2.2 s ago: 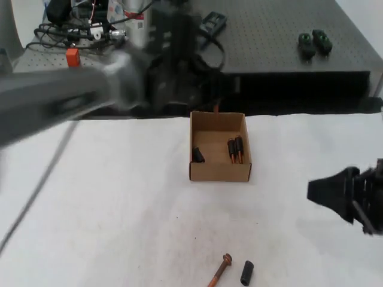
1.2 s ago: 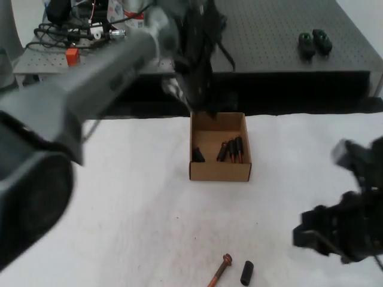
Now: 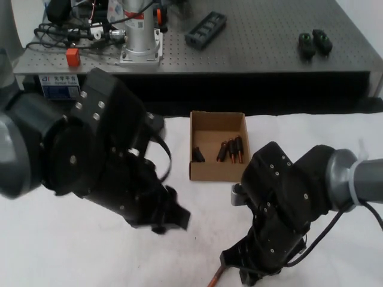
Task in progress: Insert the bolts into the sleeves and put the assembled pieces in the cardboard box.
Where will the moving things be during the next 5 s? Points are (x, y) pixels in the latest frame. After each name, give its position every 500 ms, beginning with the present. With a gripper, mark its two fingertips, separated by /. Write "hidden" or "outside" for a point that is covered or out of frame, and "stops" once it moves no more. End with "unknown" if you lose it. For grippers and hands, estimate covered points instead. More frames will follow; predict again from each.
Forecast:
copper bolt: (220, 271) (220, 271) (218, 271) (217, 271) (226, 133) (249, 141) (250, 141) (261, 153) (251, 128) (230, 142) (214, 152)
black sleeve: (247, 273) (296, 245) (317, 234) (338, 224) (273, 250) (242, 199) (247, 175) (261, 152) (251, 123) (230, 137) (214, 149)
left gripper: (154, 230)/(164, 231) (205, 276)/(224, 279) (210, 273)/(224, 277) (215, 270)/(223, 275) (231, 118)/(233, 124) (256, 122)/(257, 127) (257, 121)/(259, 127) (262, 138)/(264, 144) (197, 176)/(199, 183) (106, 254)/(109, 261) outside
right gripper: (243, 280)/(254, 280) (291, 249)/(302, 248) (312, 238)/(322, 237) (333, 228)/(343, 227) (269, 254)/(272, 247) (237, 203)/(240, 196) (241, 179)/(245, 172) (256, 157)/(260, 149) (246, 128)/(252, 122) (226, 141)/(234, 137) (228, 151)/(233, 145)

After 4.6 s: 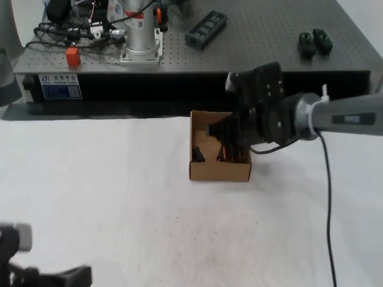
copper bolt: (225, 148) (211, 154) (206, 156) stops
black sleeve: (226, 142) (211, 151) (205, 155) stops
right gripper: (222, 145)/(230, 142) (229, 153)/(234, 146) (267, 220)/(272, 211) (296, 258)/(303, 251) (301, 254)/(308, 248) (304, 250)/(312, 244) (315, 235)/(323, 229) (326, 220)/(335, 214) (335, 209)/(345, 203) (339, 206)/(350, 199) (336, 213)/(346, 206)

